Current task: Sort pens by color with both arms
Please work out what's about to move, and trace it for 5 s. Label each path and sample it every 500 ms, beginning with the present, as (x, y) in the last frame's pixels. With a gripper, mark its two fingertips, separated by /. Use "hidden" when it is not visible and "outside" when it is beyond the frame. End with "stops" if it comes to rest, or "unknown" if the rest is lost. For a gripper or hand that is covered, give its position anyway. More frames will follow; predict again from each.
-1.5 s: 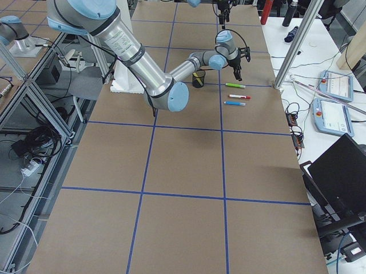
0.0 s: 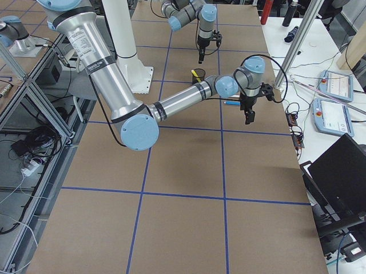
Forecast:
yellow marker pen: (197, 78) (197, 78) (197, 78) (197, 78) (197, 78) (198, 78) (198, 78) (200, 74) (201, 71) (211, 69) (226, 68)
robot's left gripper: (200, 54)/(200, 63) (196, 64)/(195, 70) (196, 68)/(195, 73) (195, 69)/(194, 74) (194, 70)/(193, 75) (193, 70)/(193, 75) (193, 71)/(193, 74) (193, 71)/(193, 73) (195, 66)/(194, 68) (201, 57)/(200, 58) (215, 54)/(215, 56)

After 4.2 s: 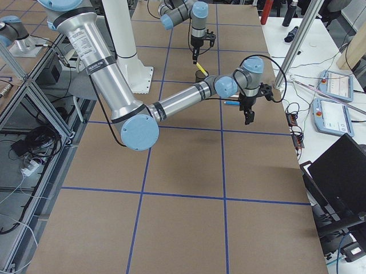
yellow marker pen: (202, 69) (217, 68) (232, 68) (245, 67) hidden hidden hidden (240, 81) stops
robot's left gripper: (196, 62)/(195, 64) (206, 54)/(206, 56) (222, 55)/(222, 57) (238, 66)/(238, 67) (238, 73)/(238, 74) (234, 76)/(234, 78) (233, 74)/(233, 79) (234, 68)/(233, 76) (232, 52)/(230, 60) (233, 27)/(229, 34) (232, 4)/(227, 10)
robot's right gripper: (241, 111)/(247, 124) (241, 112)/(247, 125) (240, 115)/(245, 128) (239, 118)/(244, 131) (240, 118)/(245, 131) (240, 118)/(245, 132) (240, 118)/(245, 132) (241, 120)/(245, 134) (239, 135)/(244, 150) (226, 162)/(231, 181) (212, 181)/(215, 202)

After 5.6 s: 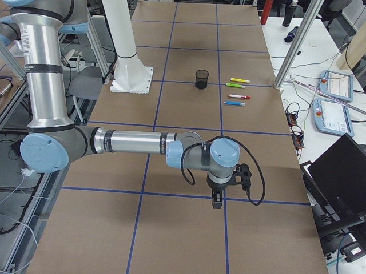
robot's right gripper: (214, 182)/(215, 204) (214, 190)/(215, 211) (212, 190)/(213, 211) (211, 192)/(212, 213) (207, 195)/(211, 216) (207, 189)/(210, 210) (209, 183)/(209, 203) (207, 184)/(208, 204) stops

